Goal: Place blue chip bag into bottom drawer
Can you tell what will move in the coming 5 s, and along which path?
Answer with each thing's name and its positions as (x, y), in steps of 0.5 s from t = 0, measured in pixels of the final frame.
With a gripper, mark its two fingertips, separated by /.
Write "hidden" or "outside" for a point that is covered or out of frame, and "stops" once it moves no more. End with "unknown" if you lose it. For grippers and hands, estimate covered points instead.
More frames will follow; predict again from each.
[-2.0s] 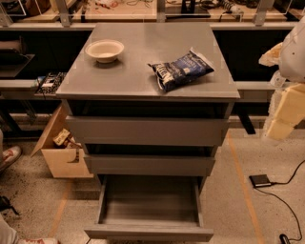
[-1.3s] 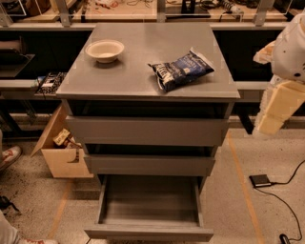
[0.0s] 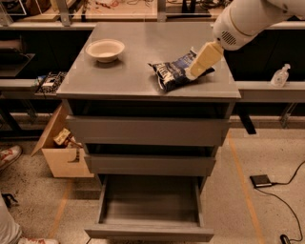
blue chip bag: (182, 71) (182, 71) (182, 71) (182, 71) (182, 71) (182, 71) (182, 71) (183, 70) (184, 69) (188, 67) (202, 71)
robot gripper: (190, 77)/(201, 51) (175, 73)/(186, 50) (169, 75)/(180, 50) (172, 81)/(183, 54) (174, 85)/(184, 57) (177, 88)/(185, 58) (179, 89)/(186, 61) (183, 83)/(187, 66) (186, 76)/(188, 68) (192, 70)/(194, 63) (206, 71)/(207, 64)

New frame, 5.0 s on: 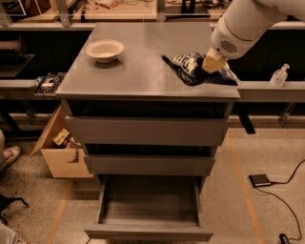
blue chip bag: (202, 71) (215, 91) (213, 102) (209, 124) (205, 145) (201, 165) (199, 183) (194, 193) (190, 199) (186, 203) (180, 205)
robot gripper: (206, 71)/(207, 64) (218, 91)/(219, 84) (217, 102)/(218, 94) (213, 124)/(214, 117) (210, 146)/(211, 140) (207, 167)/(208, 160) (204, 183)/(205, 177) (199, 193)/(200, 188) (194, 200)/(195, 195) (189, 206)/(190, 201) (184, 208)/(184, 203)

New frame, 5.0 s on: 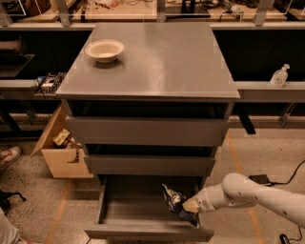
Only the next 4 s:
blue chip bag: (180, 205) (173, 204) (165, 202) (160, 200) (160, 200) (160, 210) (161, 213) stops
robot gripper: (184, 208)/(184, 203) (176, 206)/(177, 202) (170, 205)/(171, 201) (165, 203)/(166, 198) (164, 203)/(165, 198) (160, 205)/(166, 196) (156, 211)/(172, 192) (160, 213)/(179, 190) (168, 212)/(189, 190)

